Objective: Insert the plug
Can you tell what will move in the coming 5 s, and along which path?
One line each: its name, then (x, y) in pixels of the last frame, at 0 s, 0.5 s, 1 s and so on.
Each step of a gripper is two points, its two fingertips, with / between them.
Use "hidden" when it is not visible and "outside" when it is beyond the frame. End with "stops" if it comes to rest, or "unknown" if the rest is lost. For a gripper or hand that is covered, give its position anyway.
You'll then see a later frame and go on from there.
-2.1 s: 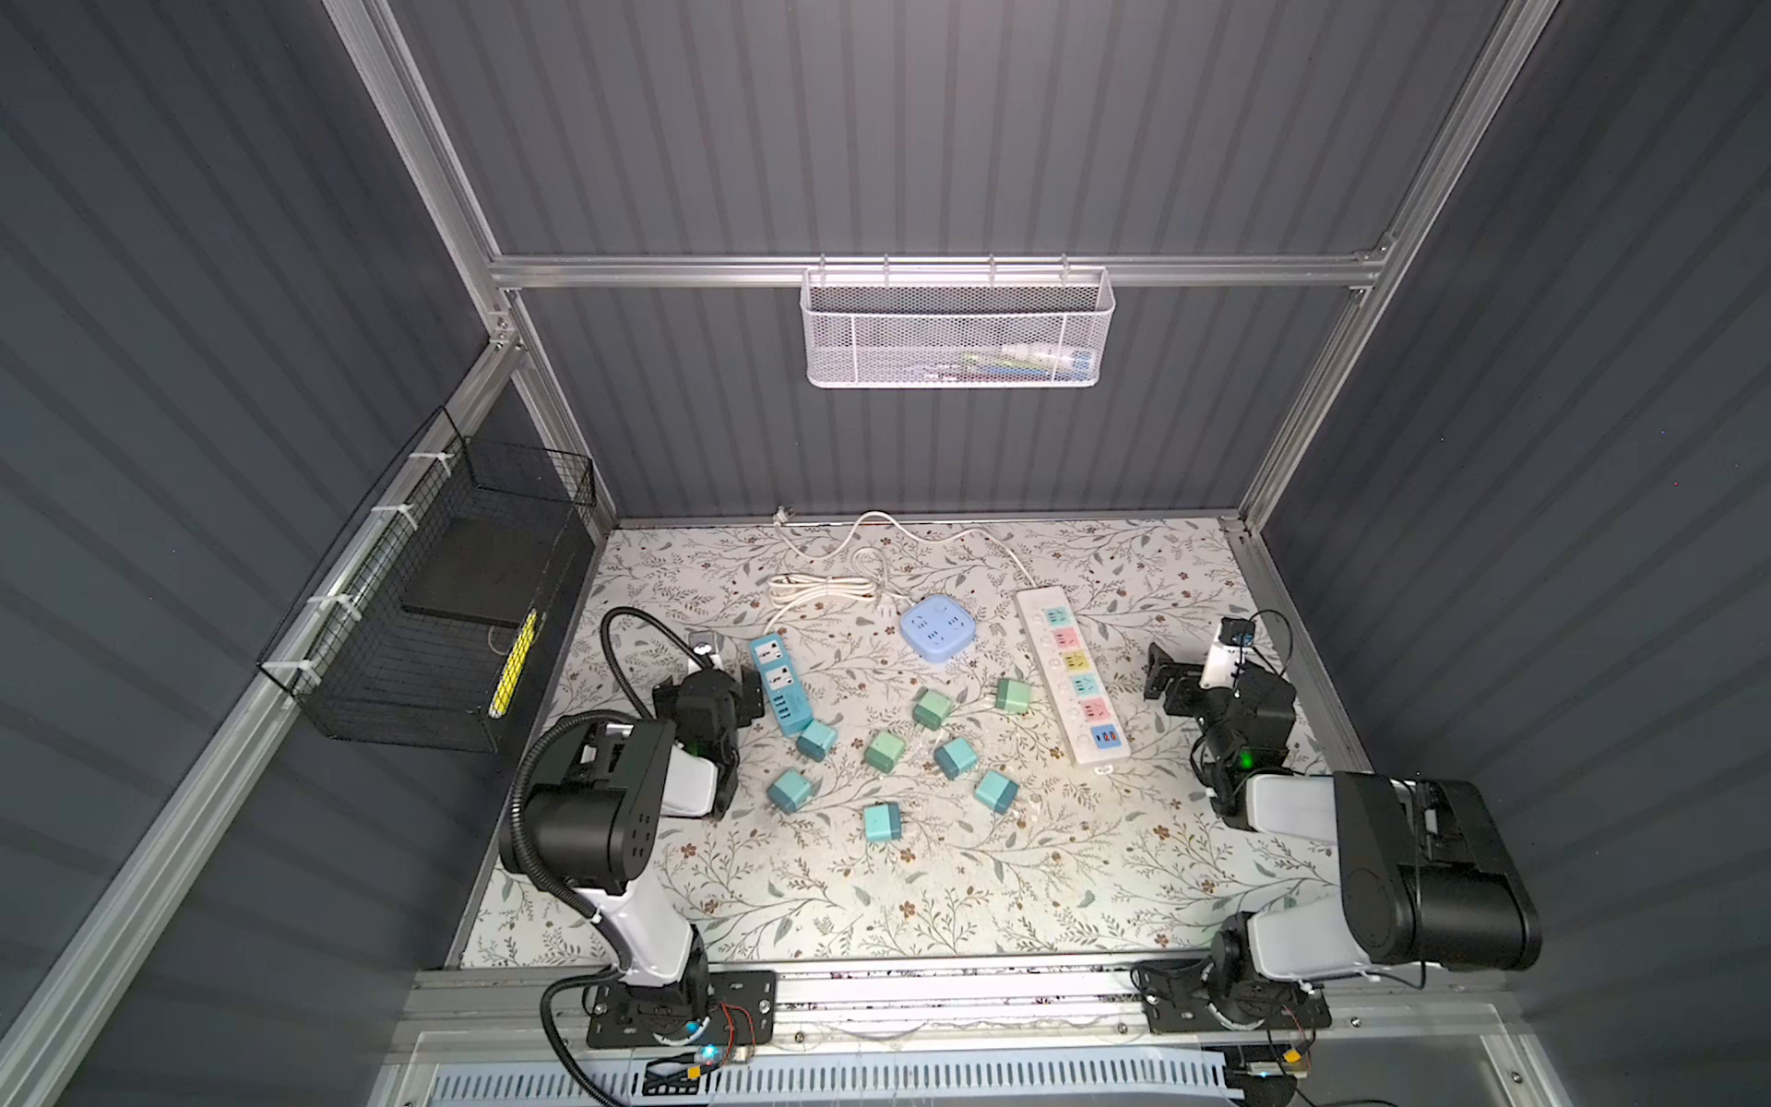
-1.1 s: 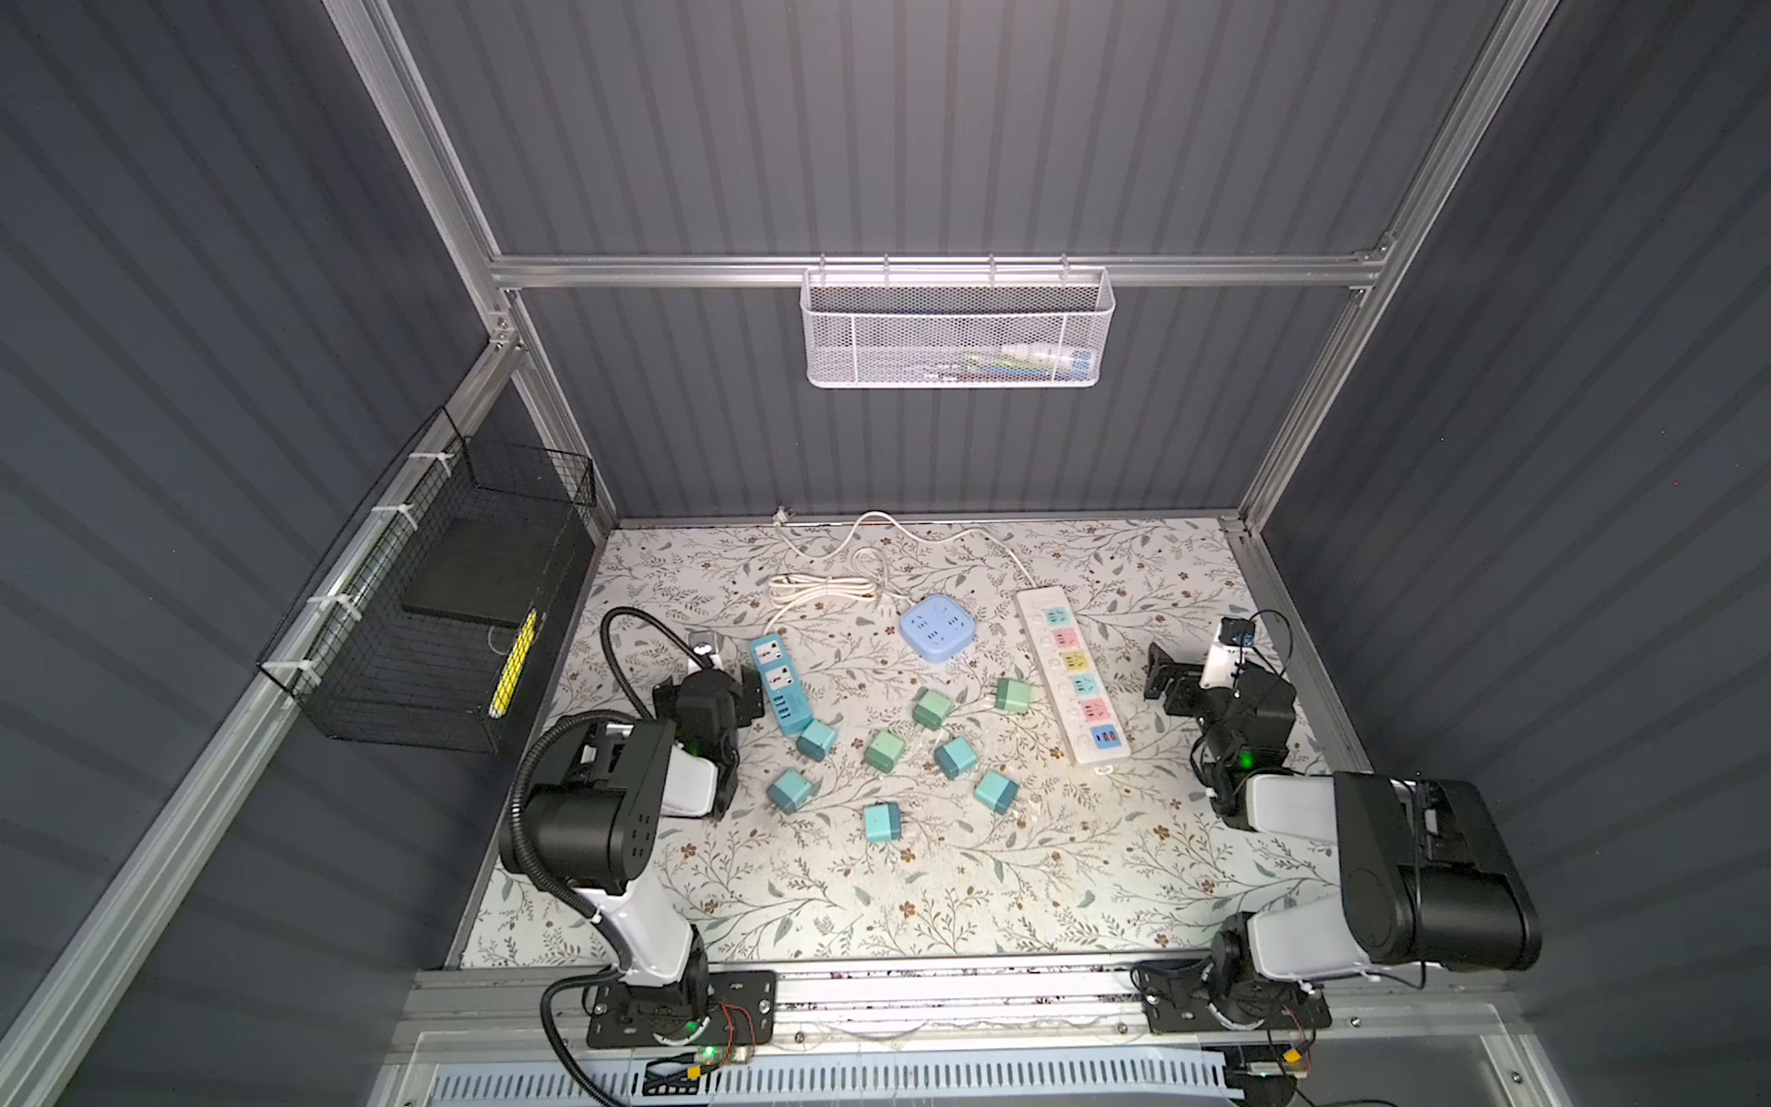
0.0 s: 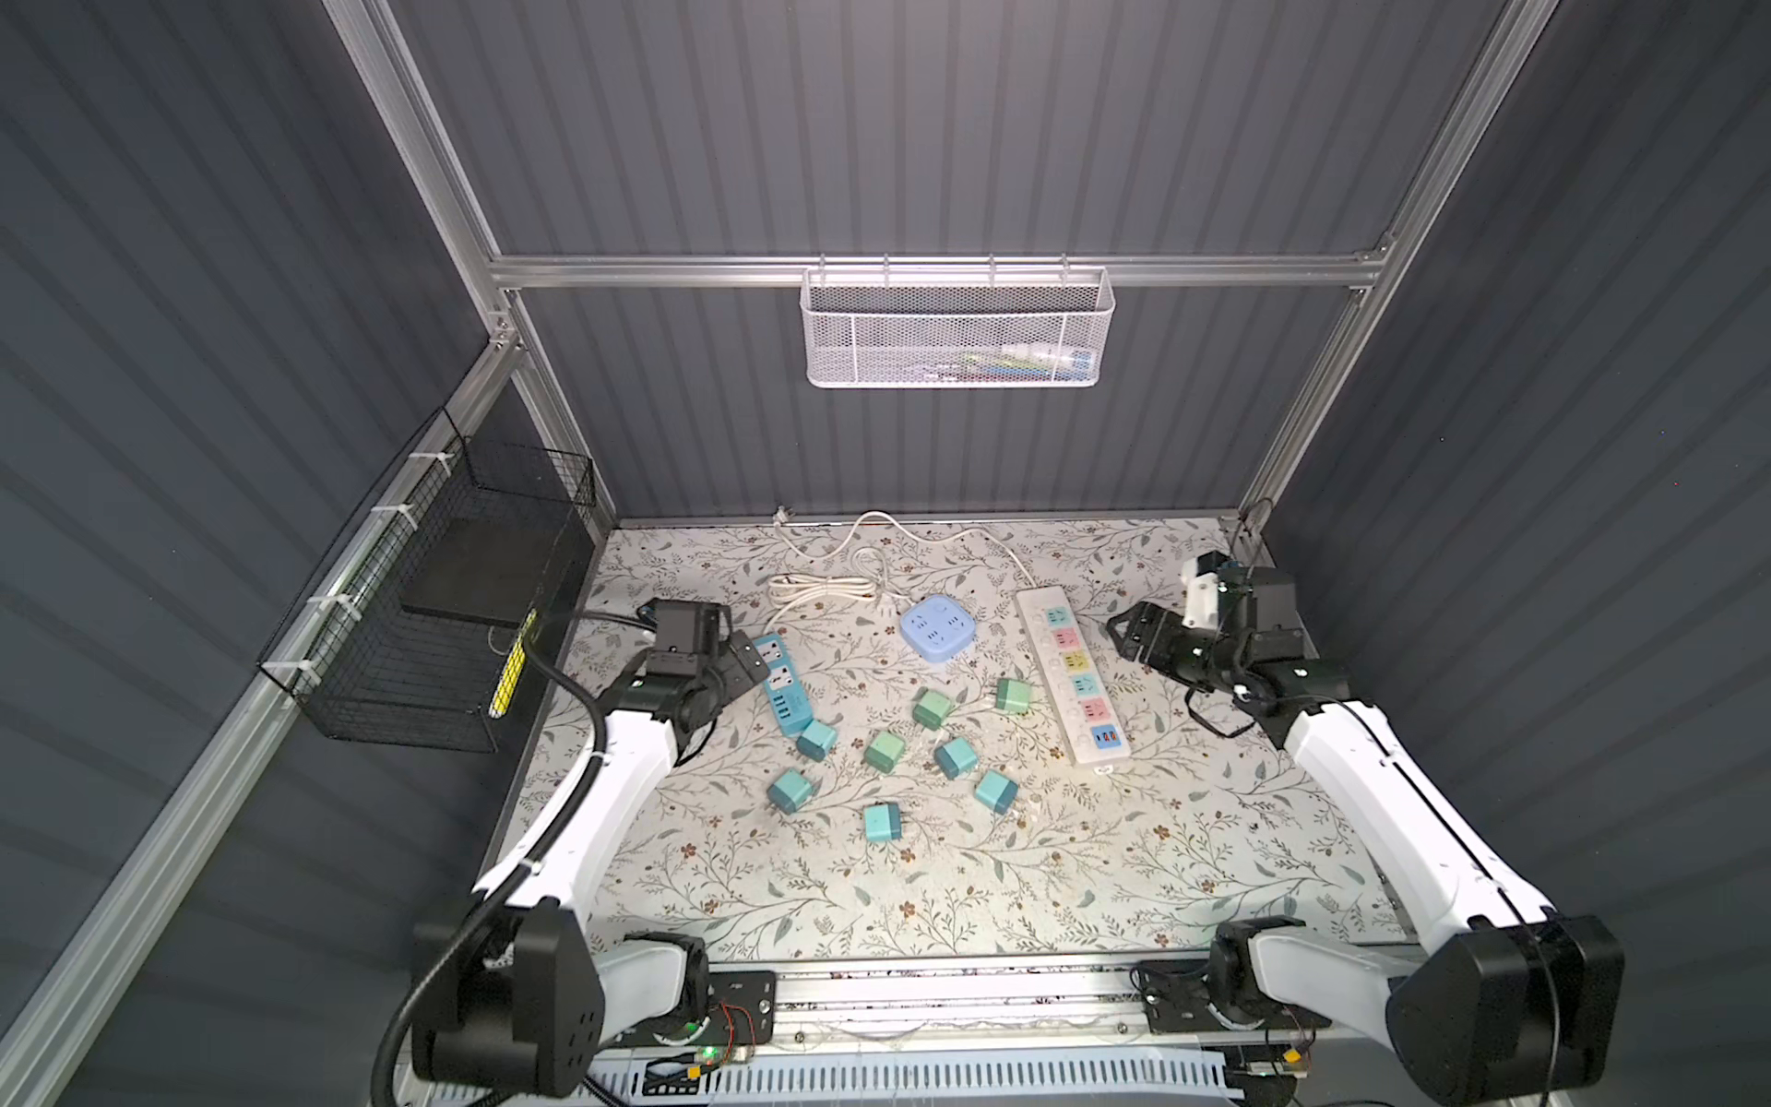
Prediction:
robot's left gripper: (688, 697)/(750, 656) (762, 719)/(820, 700) (756, 698)/(815, 681) (767, 699)/(827, 688) (796, 732)/(852, 732) (818, 747)/(863, 752) (823, 751)/(856, 754) stops
robot's right gripper: (1111, 625)/(1157, 646) (1059, 666)/(1093, 673) stops

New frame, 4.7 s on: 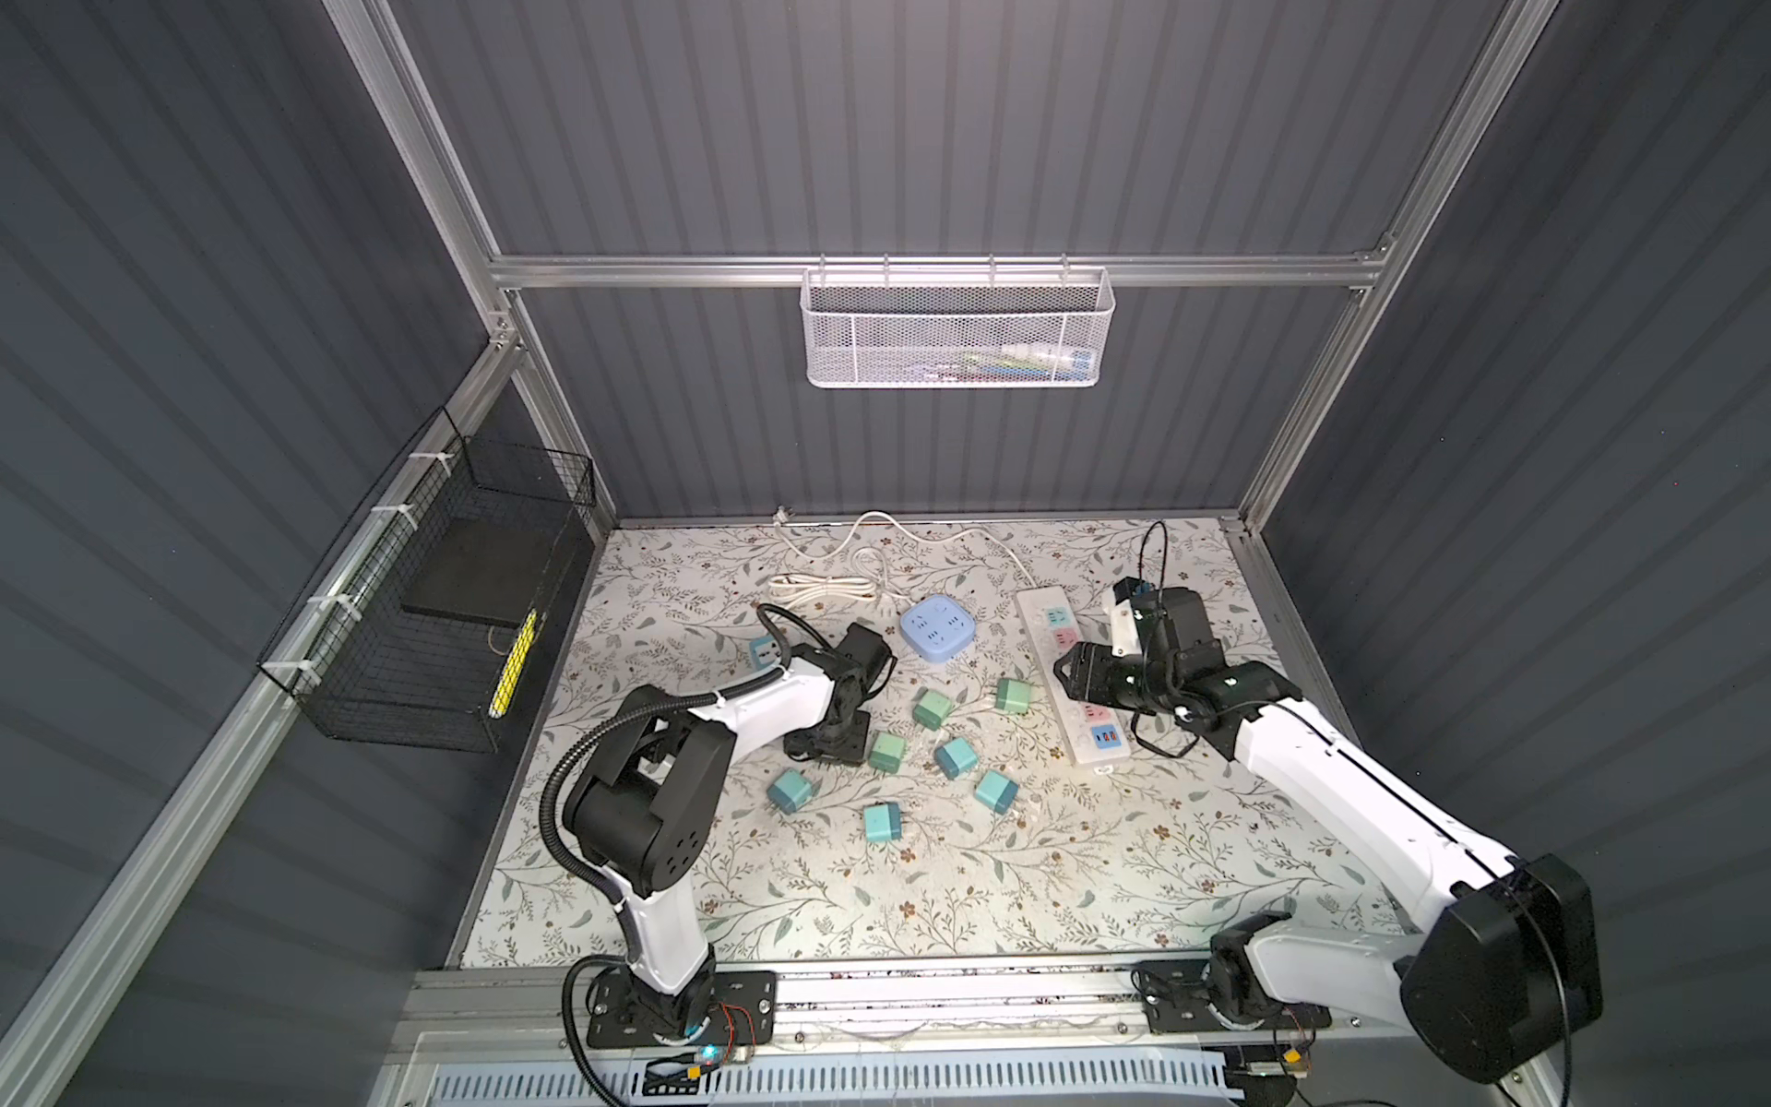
teal power strip: (780, 681) (780, 681) (780, 681) (780, 681) (780, 681) (780, 681) (780, 681) (780, 681) (782, 682) (799, 697) (842, 728)
teal cube plug: hidden hidden hidden (922, 689) (946, 686) (946, 684) (958, 677) (984, 662) stops
robot's left gripper: (808, 748)/(847, 756) (813, 752)/(841, 757) (846, 706)/(874, 711) (917, 687)/(942, 700) (932, 686)/(956, 702) (932, 684)/(956, 701) (918, 677)/(960, 704) (764, 645)/(839, 634) (749, 701)/(812, 681) (785, 710)/(816, 701) (831, 747)/(863, 735)
robot's right gripper: (1055, 669)/(1091, 675) (1056, 669)/(1088, 675) (1042, 667)/(1068, 671) (984, 642)/(1005, 644) (941, 668)/(962, 669) (930, 682)/(948, 683) (933, 683)/(945, 683) (982, 632)/(997, 630) (993, 648)/(1009, 646) stops

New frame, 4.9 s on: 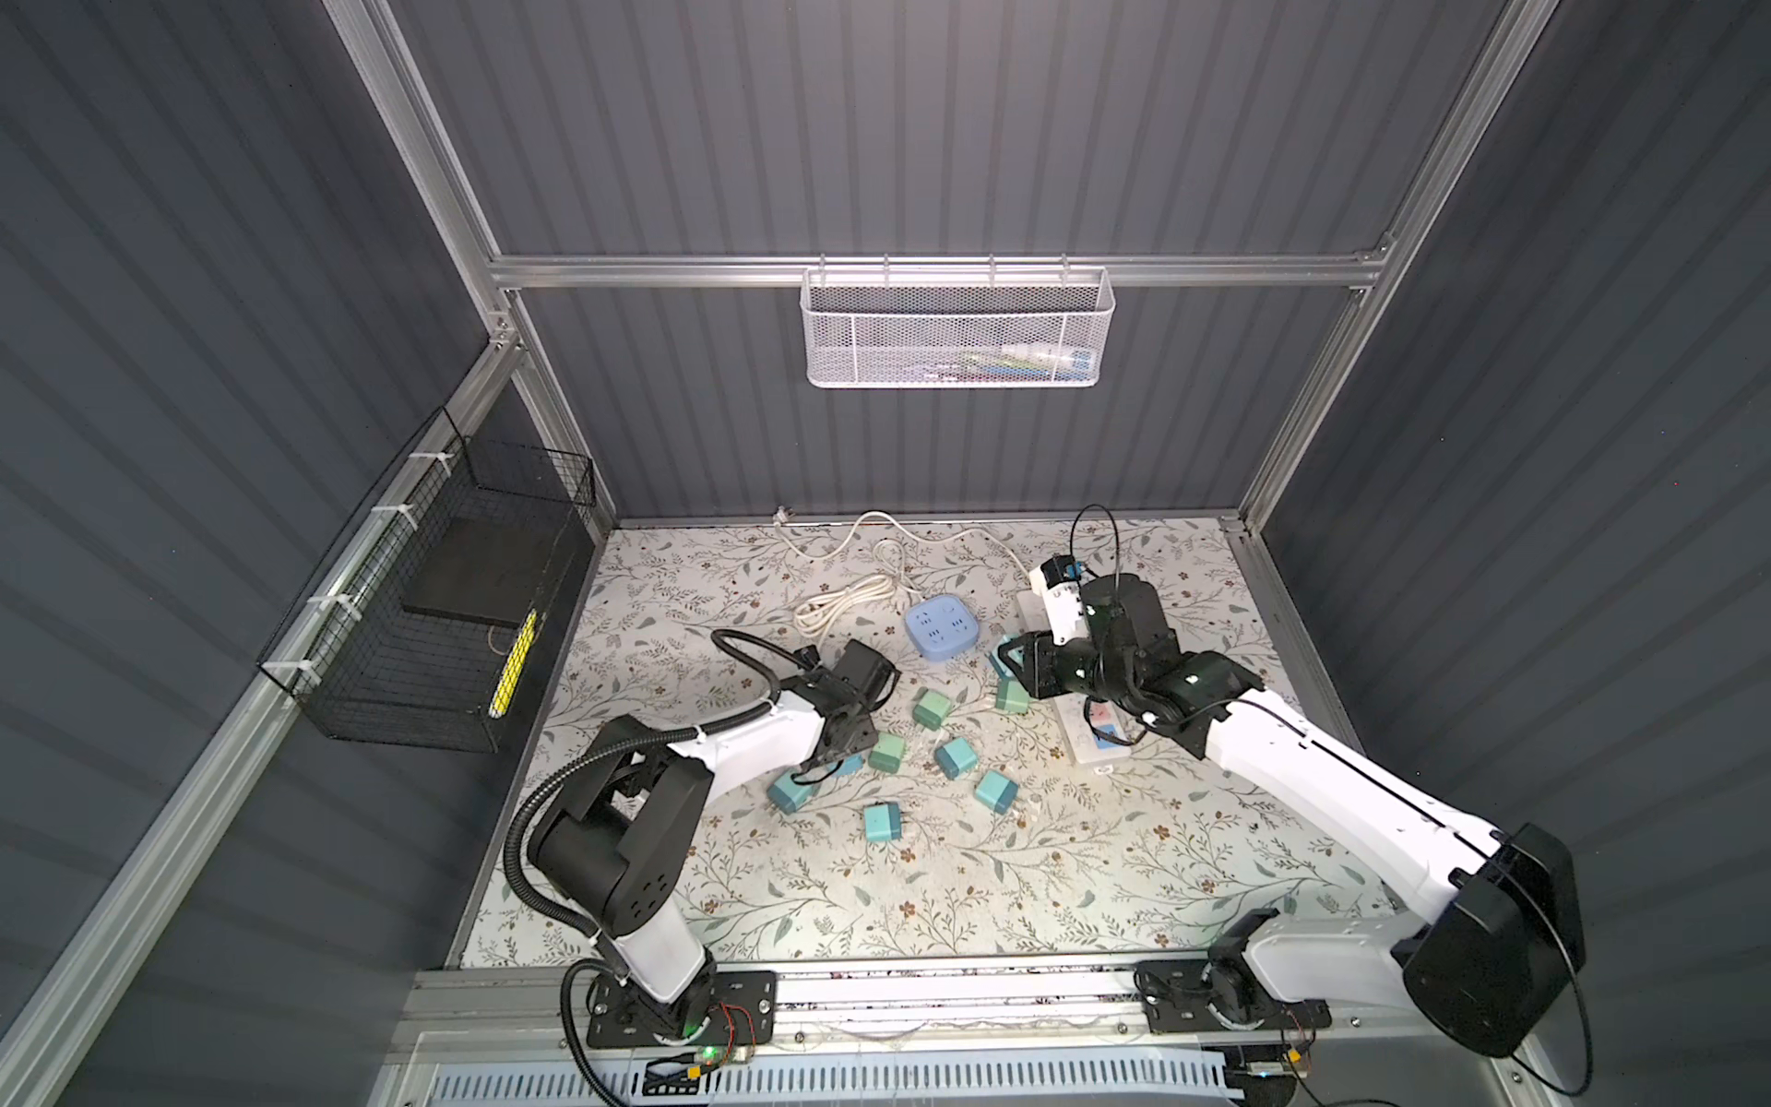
teal cube plug: (1007, 661) (948, 668) hidden hidden hidden hidden hidden hidden hidden hidden hidden
robot's left gripper: (822, 742)/(854, 731) (820, 742)/(877, 720) (747, 759)/(791, 718) (740, 763)/(777, 716) (735, 760)/(774, 714) (735, 760)/(775, 714) (734, 760)/(775, 714) (733, 760)/(773, 714) (731, 758)/(772, 712) stops
robot's right gripper: (1001, 652)/(1017, 649) (970, 666)/(986, 662) (862, 665)/(879, 658) (835, 671)/(851, 664) (834, 669)/(850, 662) (835, 674)/(851, 668) stops

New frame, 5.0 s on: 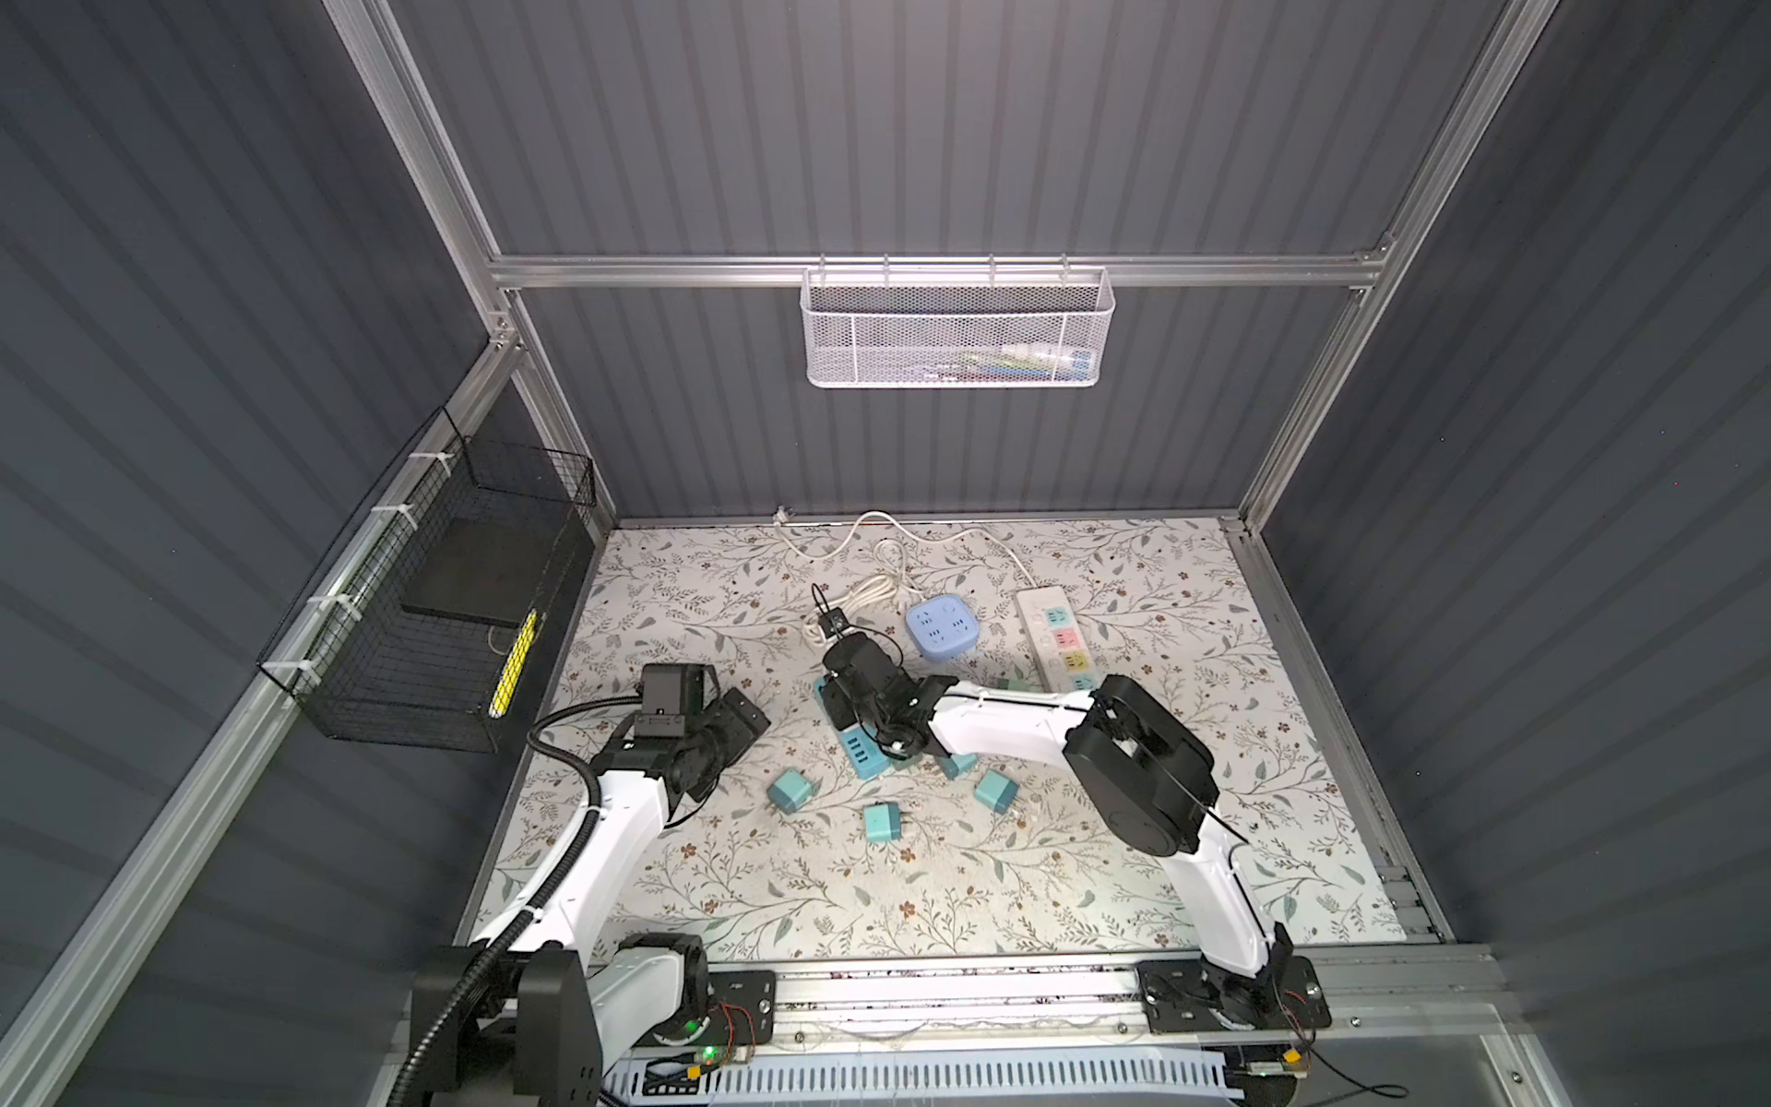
robot's left gripper: (717, 761)/(759, 714) (714, 756)/(758, 708) (714, 750)/(757, 702) (716, 751)/(759, 702) (722, 747)/(765, 700) (734, 754)/(782, 718) (773, 788)/(828, 767) (777, 799)/(831, 789) (774, 802)/(813, 796) stops
robot's right gripper: (828, 685)/(844, 677) (829, 706)/(854, 691) (833, 674)/(862, 658) (842, 678)/(867, 664) (859, 695)/(890, 677) (871, 762)/(902, 738) (910, 722)/(950, 697) (943, 711)/(982, 691) stops

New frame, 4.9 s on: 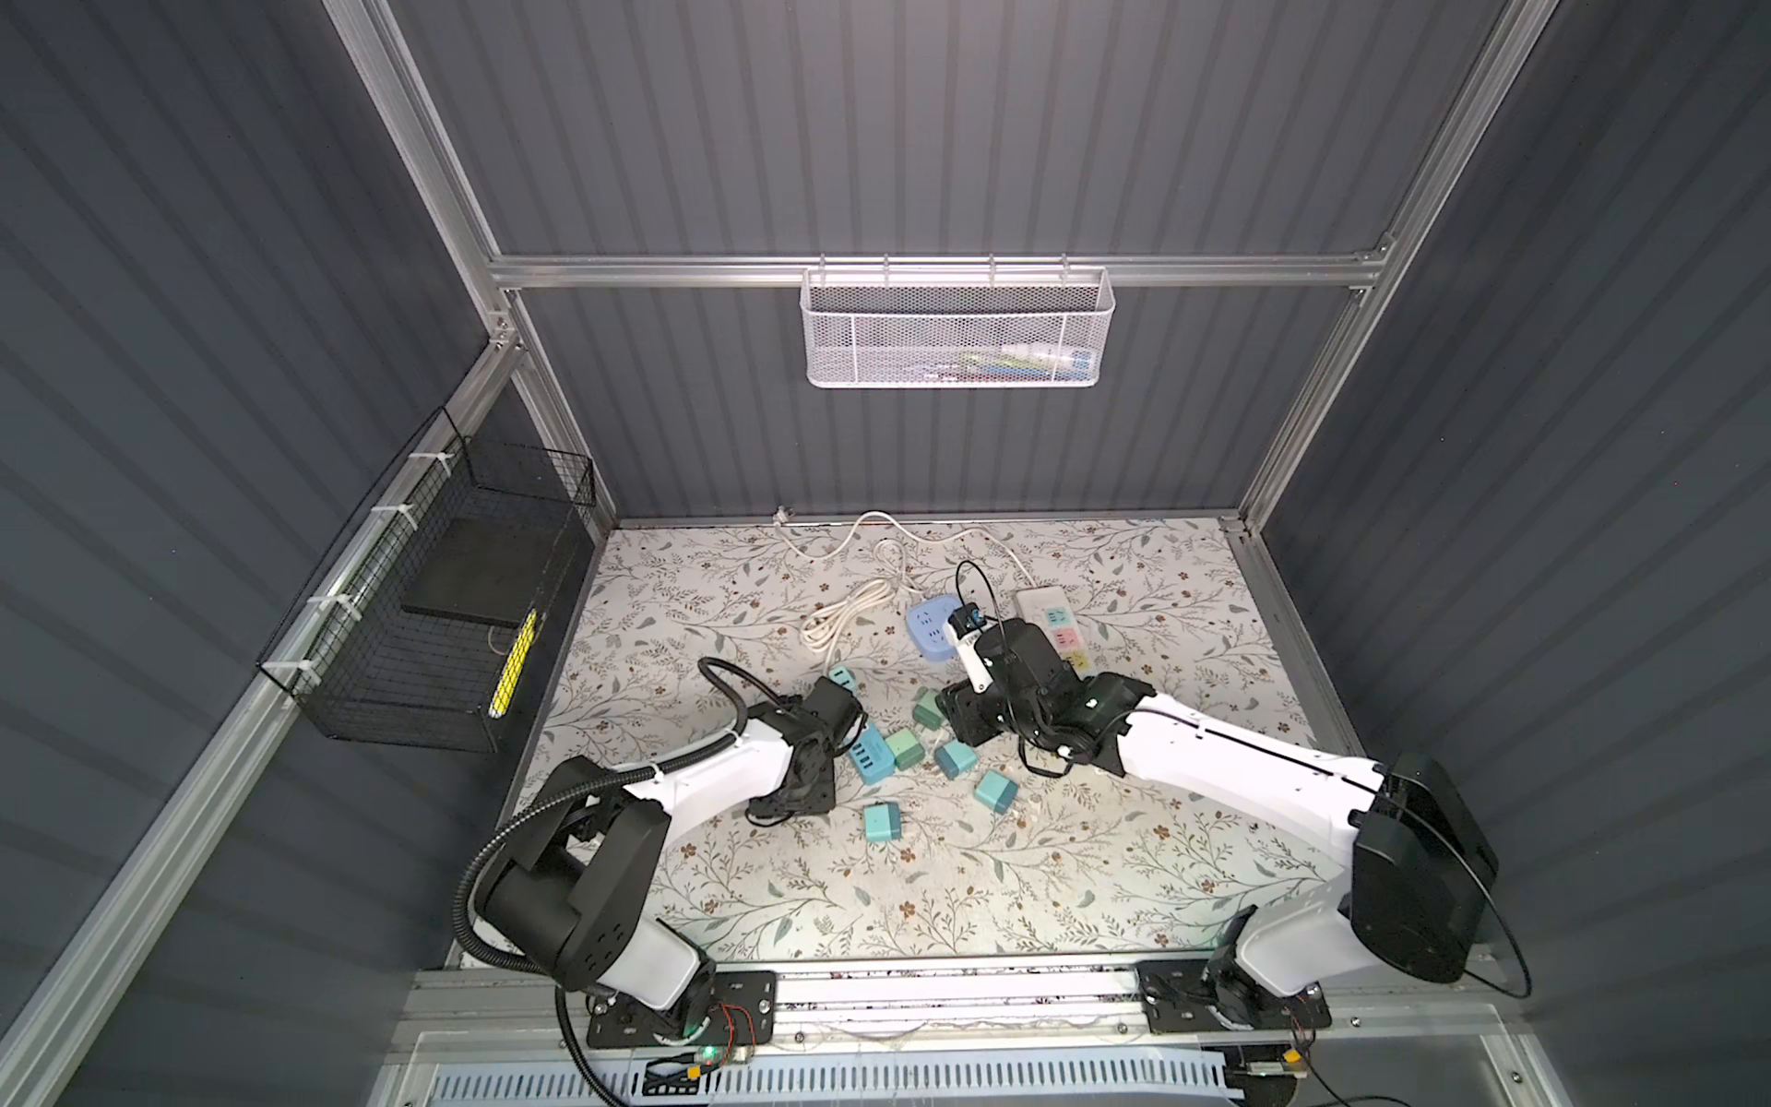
teal cube plug: hidden hidden hidden (888, 702) (894, 700) (891, 702) (883, 701) (867, 699) (862, 700) stops
robot's left gripper: (776, 803)/(809, 801) (799, 764)/(829, 764) (867, 719)/(895, 729) (875, 707)/(903, 719) (877, 707)/(905, 720) (812, 690)/(880, 705) (697, 778)/(761, 737) (689, 787)/(756, 744) stops
robot's right gripper: (938, 702)/(971, 685) (935, 704)/(965, 690) (898, 695)/(927, 684) (886, 701)/(910, 695) (877, 701)/(889, 699) (883, 687)/(896, 683) (872, 697)/(886, 687) (854, 710)/(869, 700) stops

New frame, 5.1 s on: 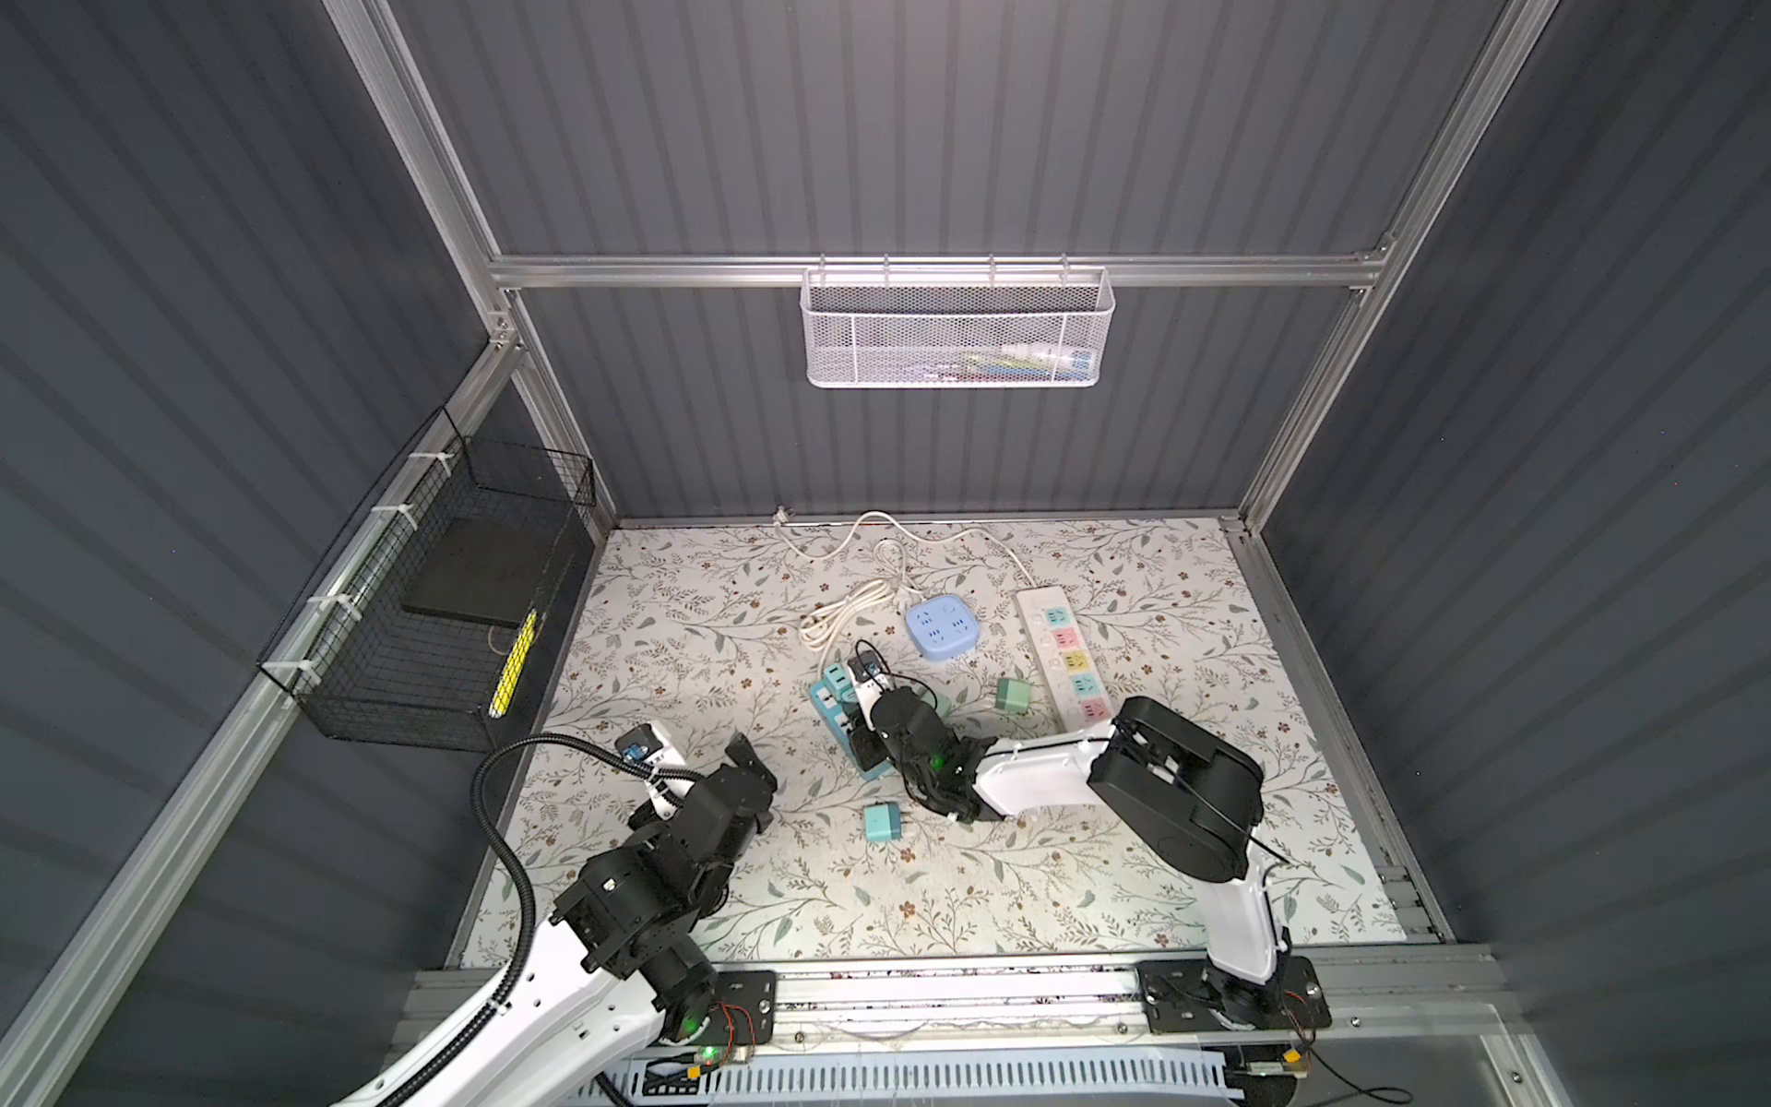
teal power strip: (850, 728) (850, 728) (850, 728) (850, 728) (848, 728) (829, 722) (791, 708) (791, 706) stops
teal cube plug: (836, 678) (836, 678) (836, 678) (836, 678) (834, 678) (811, 675) (770, 669) stops
teal cube plug: (852, 706) hidden (852, 706) (852, 706) (852, 706) hidden hidden (791, 689) (791, 689) hidden hidden
bundled white cable: (847, 609) (847, 609) (847, 609) (847, 609) (847, 609) (836, 607) (813, 603) stops
robot's left gripper: (677, 785)/(745, 740) (678, 773)/(745, 728) (682, 764)/(752, 722) (684, 758)/(755, 717) (685, 754)/(758, 715) (681, 754)/(754, 714) (669, 751)/(742, 709) (682, 739)/(756, 699) (748, 763)/(823, 744) stops
robot's right gripper: (845, 709)/(860, 700) (832, 712)/(868, 686) (852, 689)/(884, 669) (851, 700)/(889, 675) (840, 745)/(880, 715) (832, 748)/(860, 726) (773, 724)/(804, 701) (795, 711)/(840, 678) (967, 649)/(1025, 638) (947, 621)/(1006, 612) (918, 626)/(971, 619)

